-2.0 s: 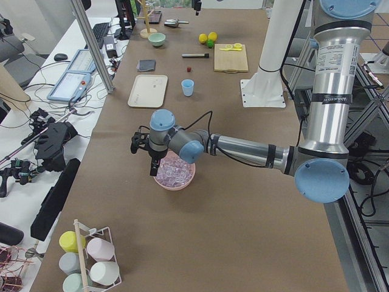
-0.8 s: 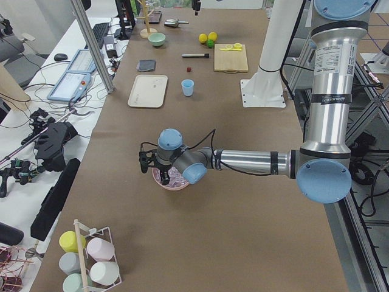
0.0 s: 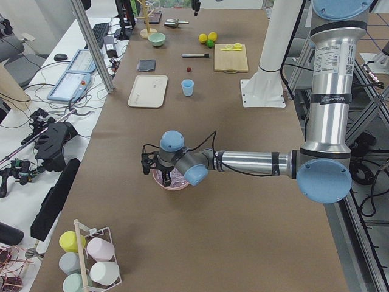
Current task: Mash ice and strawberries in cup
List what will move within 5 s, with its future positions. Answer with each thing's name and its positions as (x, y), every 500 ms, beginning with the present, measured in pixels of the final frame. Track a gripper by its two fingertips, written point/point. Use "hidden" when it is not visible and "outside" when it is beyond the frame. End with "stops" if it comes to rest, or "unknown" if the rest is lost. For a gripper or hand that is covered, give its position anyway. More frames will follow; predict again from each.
robot's left gripper: (164, 184)/(162, 169) (164, 185)/(162, 170) (163, 185)/(161, 171) (164, 184)/(163, 169) (165, 182)/(163, 170) (164, 182)/(163, 170) (164, 180)/(163, 170) (162, 175)/(162, 171) (162, 174)/(162, 170) (163, 176)/(164, 166) (165, 179)/(167, 168)

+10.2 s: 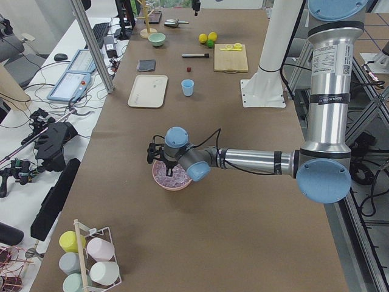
clear ice cube: (185, 179) (185, 179) (185, 179) (185, 179) (185, 179) (185, 179) (185, 179) (185, 179) (182, 174) (174, 162) (172, 140)
robot's left gripper: (169, 171)/(169, 169) (179, 180)/(180, 171) (182, 179)/(185, 168) (183, 178)/(187, 167) (185, 179)/(188, 168) (186, 179)/(189, 169) (186, 179)/(189, 171) (187, 177)/(188, 172) (187, 174)/(188, 169) (177, 159)/(179, 155) (163, 142)/(165, 137)

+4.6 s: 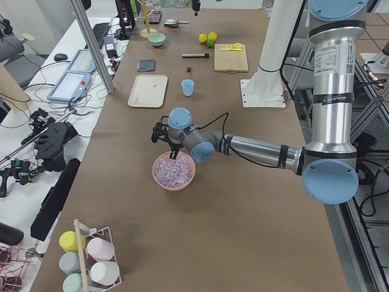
clear ice cube: (173, 159) (172, 134) (171, 108) (178, 92) (186, 80) (188, 82) hidden hidden hidden hidden hidden
robot's left gripper: (173, 154)/(175, 149) (162, 137)/(163, 132) (168, 107)/(169, 104) (177, 87)/(177, 84) (184, 80)/(183, 77) (187, 82)/(186, 77) (189, 83)/(188, 72) (185, 93)/(187, 83) (166, 114)/(172, 103) (161, 167)/(170, 151) (168, 209)/(176, 187)

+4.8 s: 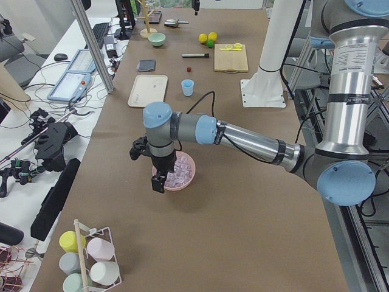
robot's left gripper: (162, 194)/(171, 175) (171, 212)/(178, 189) (170, 210)/(177, 188) (167, 211)/(175, 189) (168, 213)/(177, 191) (171, 214)/(179, 192) (172, 215)/(180, 193) (171, 215)/(179, 193) (171, 215)/(179, 193) (172, 218)/(180, 196) (175, 225)/(182, 202)
robot's right gripper: (196, 16)/(195, 11) (193, 17)/(193, 12) (187, 36)/(186, 30) (188, 55)/(187, 47) (189, 65)/(188, 58) (189, 72)/(188, 65) (189, 73)/(188, 67) (189, 72)/(189, 68) (187, 72)/(186, 69) (183, 73)/(182, 70) (183, 75)/(182, 73)

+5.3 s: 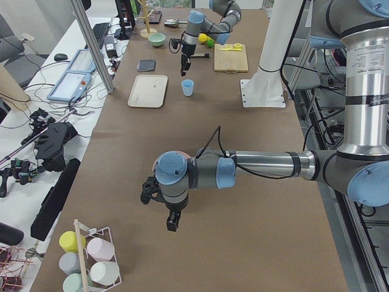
robot's left gripper: (177, 228)/(183, 205) (177, 229)/(184, 206) (180, 231)/(186, 207) (184, 232)/(188, 209) (181, 219)/(181, 196) (176, 215)/(178, 192) (176, 214)/(178, 192) (177, 215)/(179, 193) (178, 216)/(180, 194) stops
robot's right gripper: (184, 78)/(183, 76) (184, 80)/(183, 77) (187, 79)/(185, 70) (186, 70)/(184, 62) (184, 56)/(183, 48) (185, 50)/(185, 42) (186, 53)/(186, 45) (188, 55)/(189, 47) (188, 58)/(189, 50) (190, 60)/(191, 53) (192, 60)/(192, 55)

